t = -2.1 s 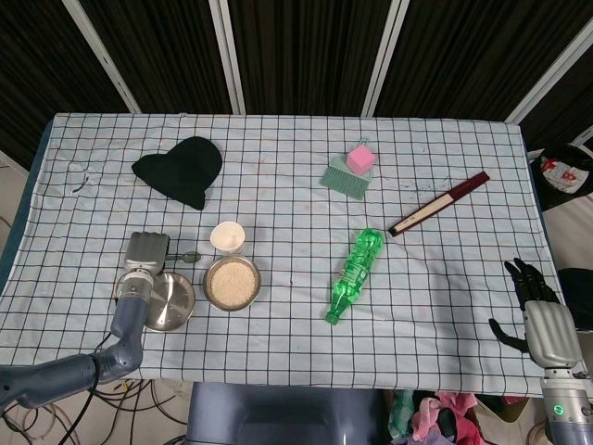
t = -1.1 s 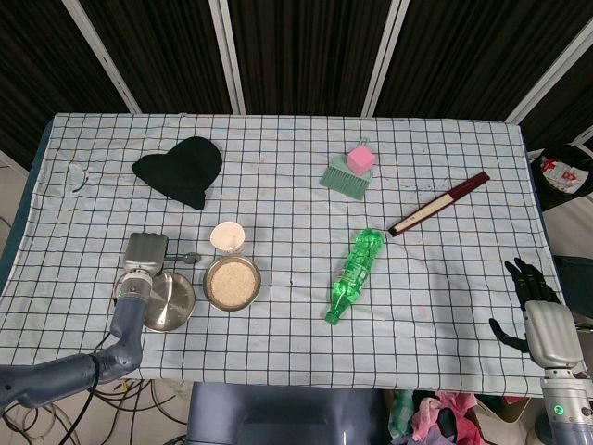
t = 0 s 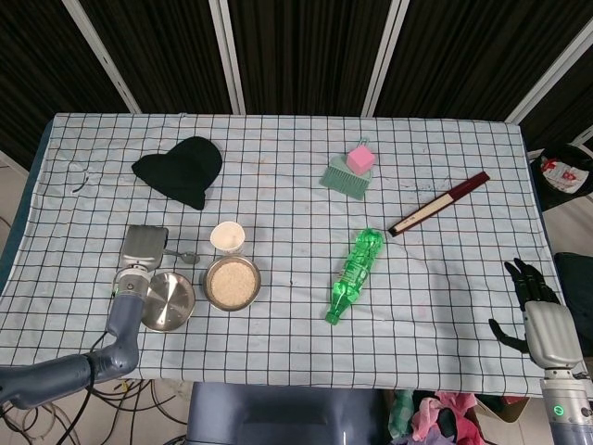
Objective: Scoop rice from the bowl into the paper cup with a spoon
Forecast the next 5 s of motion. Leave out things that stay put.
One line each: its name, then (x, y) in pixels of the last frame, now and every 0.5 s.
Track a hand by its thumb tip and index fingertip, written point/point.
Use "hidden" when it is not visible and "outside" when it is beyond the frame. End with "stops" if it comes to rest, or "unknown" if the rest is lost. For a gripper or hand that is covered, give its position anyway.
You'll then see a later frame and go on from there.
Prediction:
metal spoon: (169, 252) (171, 245) (182, 247) (194, 255) (205, 261) (210, 266) (214, 271) (217, 272) (220, 273) stops
left robot hand: (163, 242)/(158, 250) (165, 234)/(160, 242) (179, 234)/(172, 242) (197, 243)/(190, 250) (213, 253)/(205, 260) (217, 259)/(209, 265) (222, 263)/(213, 270) (225, 265)/(217, 271) (228, 266)/(220, 272) (228, 272)/(220, 276) (227, 272)/(219, 277)

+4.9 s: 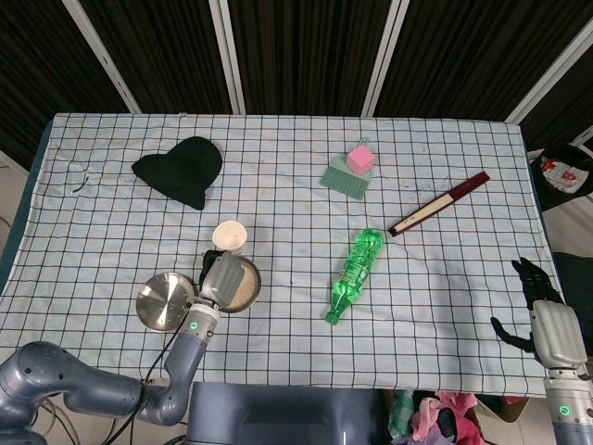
metal spoon: (221, 276) (222, 278) (221, 278) (217, 277) (216, 276) (218, 278) (217, 277) (214, 277) (212, 275) (208, 270) (208, 252)
left robot hand: (227, 272)/(219, 276) (229, 272)/(221, 278) (227, 271)/(219, 277) (224, 269)/(215, 276) (222, 268)/(214, 275) (224, 269)/(216, 277) (224, 268)/(215, 276) (220, 266)/(212, 275) (216, 264)/(209, 273) (211, 258)/(205, 268) (207, 239)/(202, 248)

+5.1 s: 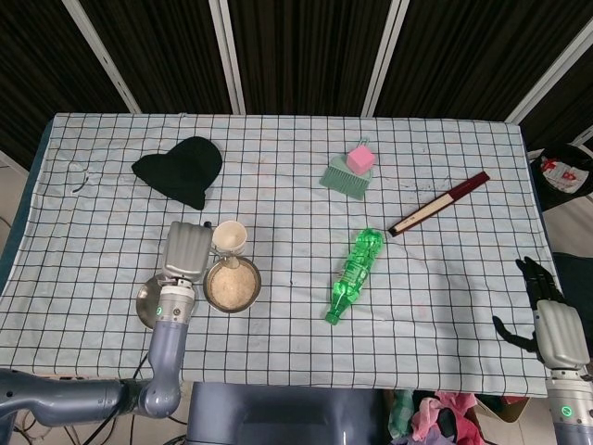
metal spoon: (208, 248) (198, 231) (195, 224) (199, 222) (207, 220) (224, 221) (233, 221) (235, 220) (230, 218) (205, 227) (174, 259)
left robot hand: (207, 235)/(201, 243) (197, 220)/(191, 228) (196, 212)/(190, 221) (202, 211)/(195, 219) (211, 209)/(202, 216) (232, 209)/(222, 214) (243, 212)/(233, 215) (245, 212)/(236, 215) (239, 209)/(230, 213) (212, 217)/(202, 223) (179, 248)/(170, 255)

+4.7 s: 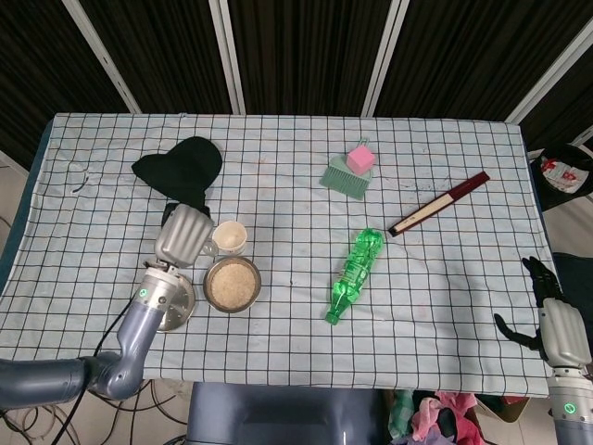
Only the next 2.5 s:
metal spoon: (192, 234) (162, 275) (149, 287) (150, 291) (155, 296) (159, 298)
left robot hand: (196, 224)/(187, 230) (167, 265)/(159, 272) (152, 276)/(145, 285) (151, 279)/(143, 287) (147, 268)/(140, 284) (115, 291)/(114, 262)

